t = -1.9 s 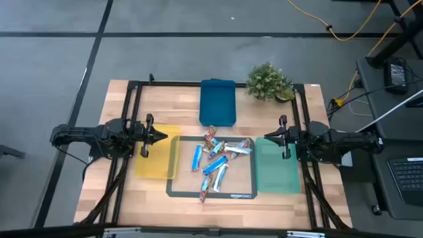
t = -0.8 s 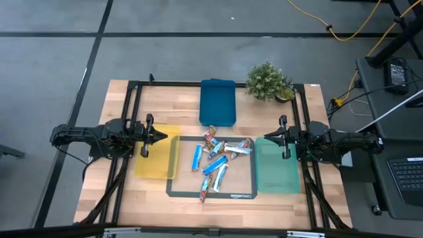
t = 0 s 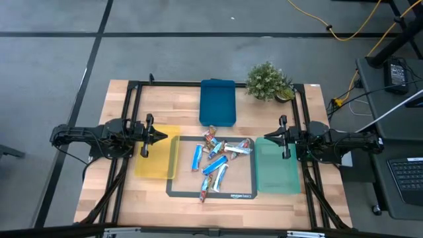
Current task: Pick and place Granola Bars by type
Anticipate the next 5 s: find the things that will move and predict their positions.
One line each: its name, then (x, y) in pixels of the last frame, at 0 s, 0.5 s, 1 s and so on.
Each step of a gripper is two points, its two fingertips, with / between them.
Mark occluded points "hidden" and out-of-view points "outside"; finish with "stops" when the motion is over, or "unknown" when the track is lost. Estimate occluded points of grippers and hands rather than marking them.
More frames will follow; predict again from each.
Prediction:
robot's left gripper: (168, 137)/(168, 137) (168, 137)/(168, 137) (168, 137)/(168, 137) (166, 125)/(166, 125) (164, 120)/(164, 121) (163, 119)/(163, 119) (161, 116)/(160, 117) (191, 139)/(191, 140) (200, 150)/(201, 153) (197, 153)/(201, 160) (196, 152)/(200, 160)
robot's right gripper: (265, 137)/(265, 136) (267, 134)/(267, 133) (283, 116)/(283, 115) (298, 104)/(298, 102) (284, 111)/(284, 109) (283, 111)/(283, 110) (283, 111)/(283, 110) (283, 113)/(283, 112) stops

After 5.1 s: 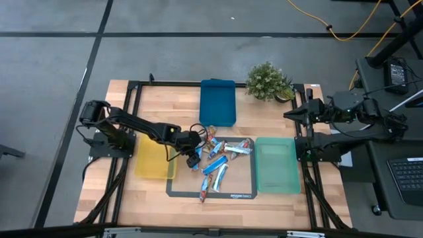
robot's left gripper: (195, 152)/(199, 160) (200, 154)/(204, 163) (197, 156)/(200, 161) (198, 159)/(198, 160) (204, 159)/(204, 159) (218, 146)/(218, 146) (180, 123)/(180, 124) (167, 119)/(168, 119) (163, 135)/(163, 135) (163, 145)/(163, 145) (163, 152)/(163, 152)

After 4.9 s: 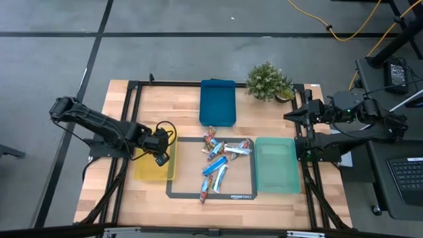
robot's left gripper: (163, 151)/(163, 151) (160, 154)/(161, 154) (160, 155)/(161, 156) (160, 154)/(161, 157) (159, 153)/(162, 156) (169, 149)/(172, 153) (191, 139)/(193, 145) (197, 147)/(198, 153) (210, 137)/(210, 144) (216, 131)/(216, 138) (220, 134)/(219, 141)

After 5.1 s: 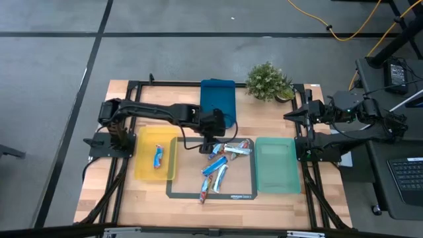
red and blue granola bar: hidden hidden hidden hidden hidden hidden (223, 134) (211, 124) (196, 116) (170, 119) (160, 125)
robot's left gripper: (220, 135)/(218, 142) (217, 136)/(214, 146) (215, 139)/(212, 148) (213, 140)/(209, 149) (211, 142)/(211, 145) (204, 138)/(204, 139) (215, 137)/(215, 137) (209, 124)/(209, 124) (194, 115)/(194, 115) (167, 120)/(167, 120) (157, 124)/(157, 124)

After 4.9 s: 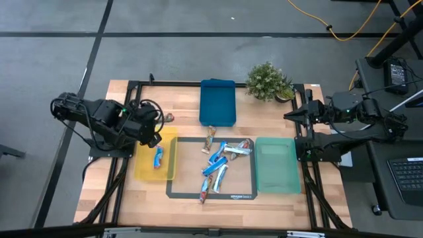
red and blue granola bar: (162, 121) (156, 141) (156, 159) (156, 167) (157, 170) (156, 173) stops
robot's left gripper: (157, 122)/(157, 122) (155, 140)/(155, 140) (157, 161)/(157, 161) (157, 166)/(157, 166) (155, 168)/(156, 170) (156, 166)/(158, 171) (171, 159)/(172, 164) (193, 154)/(193, 159) (202, 171)/(201, 176) (198, 185)/(198, 191) (198, 183)/(202, 194)

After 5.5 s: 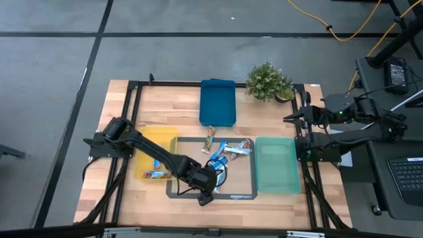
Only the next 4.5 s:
robot's left gripper: (204, 183)/(209, 194) (203, 181)/(208, 192) (203, 186)/(206, 191) (209, 190)/(210, 192) (218, 175)/(218, 176) (208, 159)/(208, 161) (176, 128)/(177, 130) (158, 123)/(159, 124) (151, 136)/(152, 137) (149, 143)/(149, 144)

